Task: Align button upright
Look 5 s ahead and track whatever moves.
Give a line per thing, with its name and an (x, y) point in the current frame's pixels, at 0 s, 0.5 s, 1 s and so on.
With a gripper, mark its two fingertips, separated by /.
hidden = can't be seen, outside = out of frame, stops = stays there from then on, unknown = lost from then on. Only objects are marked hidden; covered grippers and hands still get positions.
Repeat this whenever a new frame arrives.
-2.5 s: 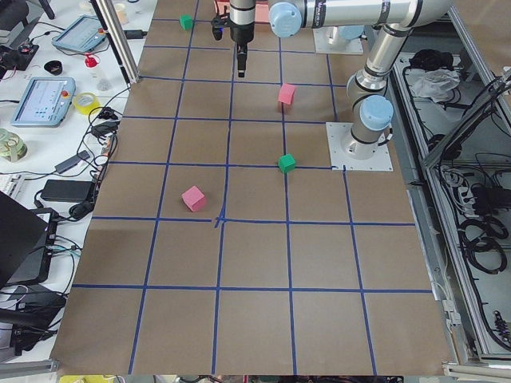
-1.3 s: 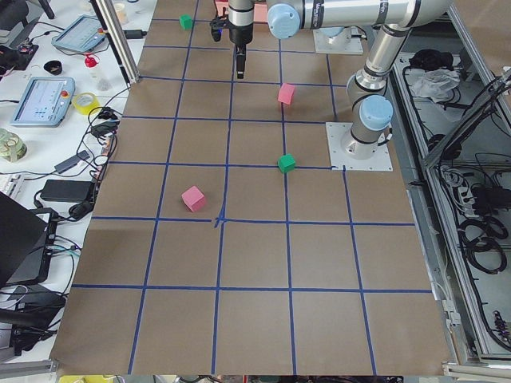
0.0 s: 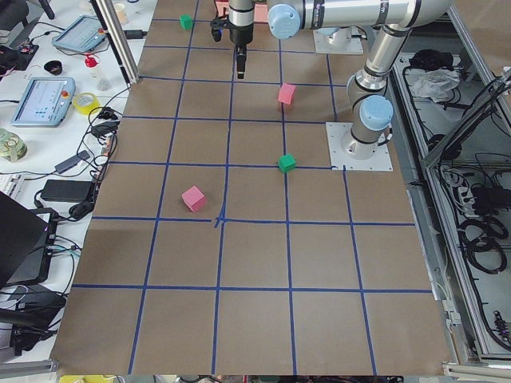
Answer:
yellow-capped push button: hidden hidden hidden hidden hidden hidden hidden hidden (221, 47) (223, 55) (227, 68)
robot's right gripper: outside (242, 1)/outside (241, 4)/outside (243, 6)/outside (244, 7)/outside (244, 5)/(245, 1) outside outside (220, 26)/(222, 22) (221, 64)/(222, 58) (224, 80)/(225, 74)

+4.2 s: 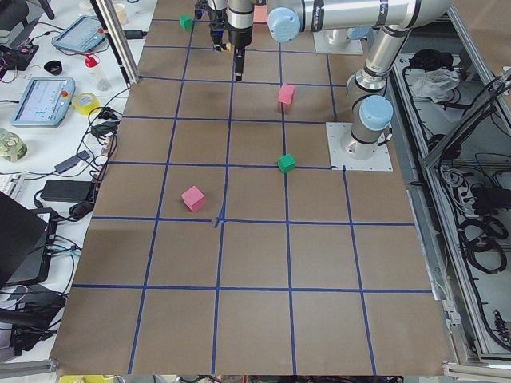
yellow-capped push button: (221, 47) (225, 61) (228, 74) (230, 81) stops
robot's right gripper: (220, 46)/(222, 41) (222, 74)/(223, 68) (226, 82)/(227, 76) (230, 83)/(230, 78) (226, 76)/(227, 66) (224, 23)/(224, 11) outside stops

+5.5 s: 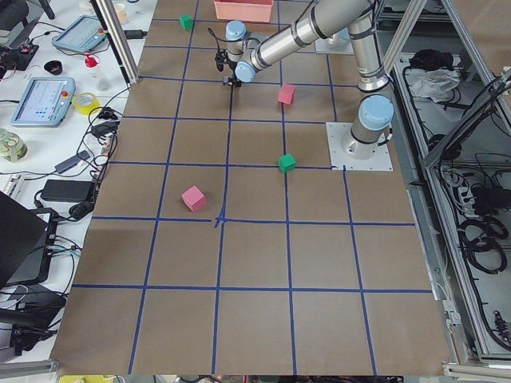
yellow-capped push button: (230, 81) (236, 82) (240, 80) (244, 77) hidden hidden hidden hidden hidden hidden hidden
robot's left gripper: (239, 86)/(238, 78) (246, 86)/(245, 79) (251, 78)/(249, 72) (255, 76)/(250, 70) (257, 72)/(251, 67) (255, 69)/(249, 64) (251, 67)/(244, 64) (248, 65)/(240, 62) (248, 68)/(240, 66) stops

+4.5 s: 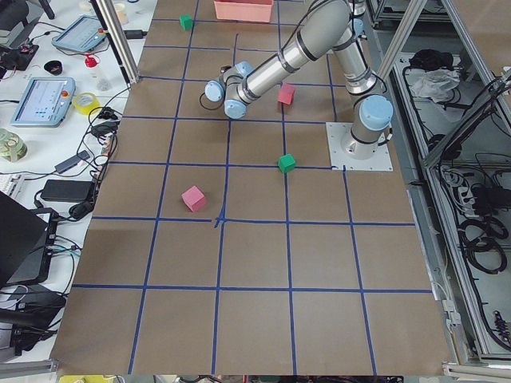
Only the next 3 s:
robot's left gripper: (247, 68)/(240, 66) (247, 70)/(237, 67) (246, 71)/(233, 67) (237, 70)/(219, 64) (231, 84)/(218, 69) (223, 84)/(218, 66) (225, 73)/(221, 55)

